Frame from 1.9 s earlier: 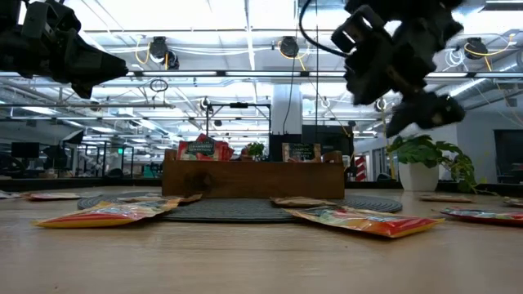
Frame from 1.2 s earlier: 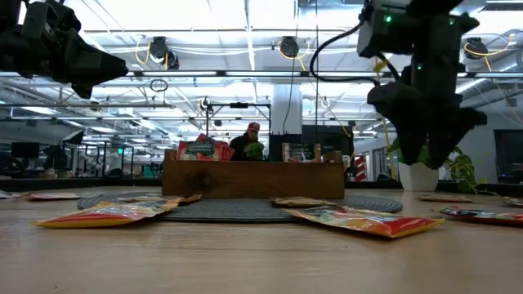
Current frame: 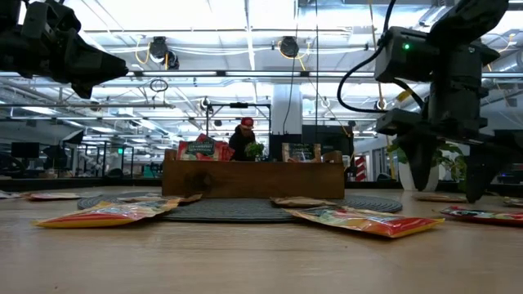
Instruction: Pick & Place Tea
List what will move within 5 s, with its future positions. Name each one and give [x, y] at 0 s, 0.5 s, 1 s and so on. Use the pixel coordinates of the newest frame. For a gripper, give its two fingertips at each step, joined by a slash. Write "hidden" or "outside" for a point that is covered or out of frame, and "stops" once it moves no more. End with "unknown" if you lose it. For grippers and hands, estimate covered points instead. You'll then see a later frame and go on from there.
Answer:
tan tea packet: [440, 198] [432, 198] [429, 197] [427, 197] [416, 182] [404, 164] [370, 140] [317, 114] [310, 117] [304, 120] [303, 136]
robot's right gripper: [434, 195]/[479, 200] [431, 195]/[472, 198] [433, 197]/[474, 199] [455, 212]/[492, 208] [465, 211]/[485, 209] [450, 195]/[452, 195] [356, 122]/[357, 123] [316, 123]/[318, 124] [303, 117]/[307, 120] [307, 127]/[309, 129] [306, 127]/[311, 132]

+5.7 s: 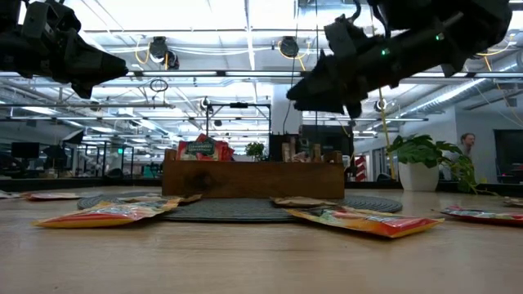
robot's right gripper: [291, 97]/[298, 105] [303, 103]/[303, 103] [315, 141]/[315, 141] [300, 150]/[300, 150] [301, 145]/[301, 145] [300, 148]/[300, 148] [304, 152]/[304, 152] [304, 167]/[304, 167] [295, 144]/[295, 144] [298, 136]/[300, 142] [292, 149]/[301, 153]

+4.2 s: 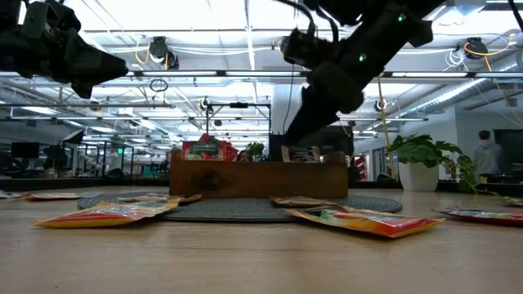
tan tea packet: [305, 202] [305, 202] [305, 202] [296, 203] [284, 203] [248, 205] [254, 204] [276, 203] stops
tan tea packet: [162, 199] [162, 199] [162, 199] [162, 199] [157, 199] [136, 198] [137, 199] [145, 199] [161, 201] [170, 202] [170, 202]
wooden tea box: [259, 176] [259, 176] [259, 176] [259, 176] [257, 177] [248, 177] [249, 177] [253, 177] [259, 177] stops
round gray placemat: [239, 207] [239, 207] [239, 207] [239, 207] [236, 207] [220, 207] [223, 207] [230, 207] [239, 207] [244, 207] [244, 207]
orange and red tea packet: [364, 220] [364, 220] [364, 220] [364, 220] [362, 222] [347, 227] [358, 228] [362, 227] stops
orange and red tea packet: [110, 214] [110, 214] [110, 214] [110, 214] [101, 214] [56, 216] [59, 216] [68, 216] [74, 216] stops
robot's right gripper: [291, 138]/[291, 138] [299, 121]/[309, 140] [337, 187]/[350, 182] [298, 189]/[314, 188] [288, 188]/[308, 190] [306, 255]/[326, 249] [328, 250]/[333, 248] [310, 207]/[310, 207] [306, 176]/[306, 176] [236, 140]/[236, 140] [246, 95]/[259, 115]

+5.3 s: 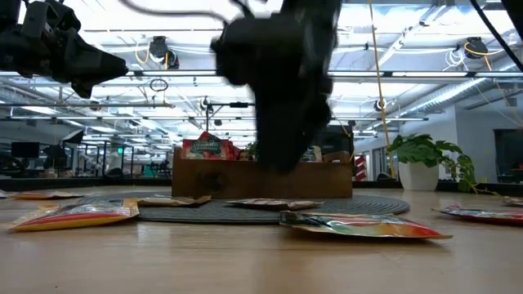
tan tea packet: [275, 204] [288, 202] [301, 199] [312, 190] [312, 146] [303, 107] [312, 155] [313, 161] [314, 164] stops
tan tea packet: [170, 202] [176, 202] [183, 202] [190, 203] [197, 203] stops
wooden tea box: [262, 176] [265, 176] [268, 176] stops
round gray placemat: [244, 207] [248, 207] [253, 207] [258, 208] [265, 208] stops
orange and red tea packet: [78, 216] [83, 216] [87, 216] [93, 216] [105, 216] stops
robot's right gripper: [281, 163]/[295, 169] [295, 196]/[305, 191] [349, 230]/[356, 218] [354, 228]/[355, 227] [316, 127]/[316, 127] [311, 100]/[311, 100] [313, 144]/[313, 144] [318, 157]/[321, 155] [304, 154]/[315, 148] [318, 111]/[327, 107] [345, 159]/[345, 159]

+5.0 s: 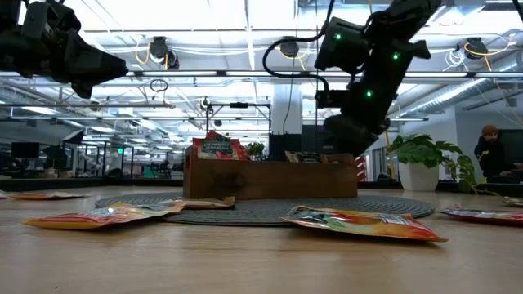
tan tea packet: [307, 165] [301, 164] [295, 163] stops
tan tea packet: [314, 166] [308, 165] [303, 164] stops
wooden tea box: [270, 176] [256, 177] [242, 178] stops
robot's left gripper: [130, 70]/[128, 64] [130, 70]/[128, 64] [130, 70]/[128, 64] [130, 70]/[128, 64] [130, 70]/[128, 65] [130, 70]/[128, 65] [130, 70]/[128, 64] [131, 66]/[128, 60] [130, 63]/[127, 56] [133, 58]/[126, 47] [210, 96]/[202, 78]
robot's right gripper: [345, 159]/[345, 159] [336, 162]/[336, 162] [343, 155]/[343, 155] [353, 119]/[353, 119] [369, 73]/[369, 73] [359, 56]/[359, 56] [356, 41]/[356, 41] [405, 52]/[405, 52] [406, 39]/[406, 39] [403, 43]/[403, 43] [403, 43]/[403, 43]

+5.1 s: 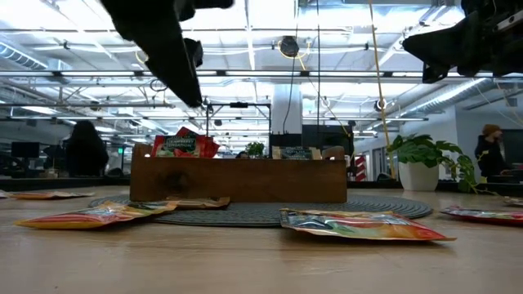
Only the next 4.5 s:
tan tea packet: [190, 203] [189, 202] [188, 201] [186, 199] [185, 196] [183, 193] [251, 82] [284, 52] hidden hidden
robot's left gripper: [207, 107]/[196, 85] [196, 148]/[245, 132] [163, 205]/[226, 208] [152, 208]/[214, 214] [153, 210]/[203, 215] [178, 211]/[181, 211] [246, 101]/[249, 101] [295, 46]/[297, 47] [285, 76]/[287, 78] [287, 65]/[289, 69]
robot's right gripper: [403, 43]/[403, 43] [403, 37]/[403, 37] [404, 29]/[404, 29] [404, 26]/[404, 26] [404, 26]/[404, 26] [404, 26]/[404, 26] [404, 29]/[404, 29] outside [344, 44]/[342, 53] [307, 29]/[304, 57]

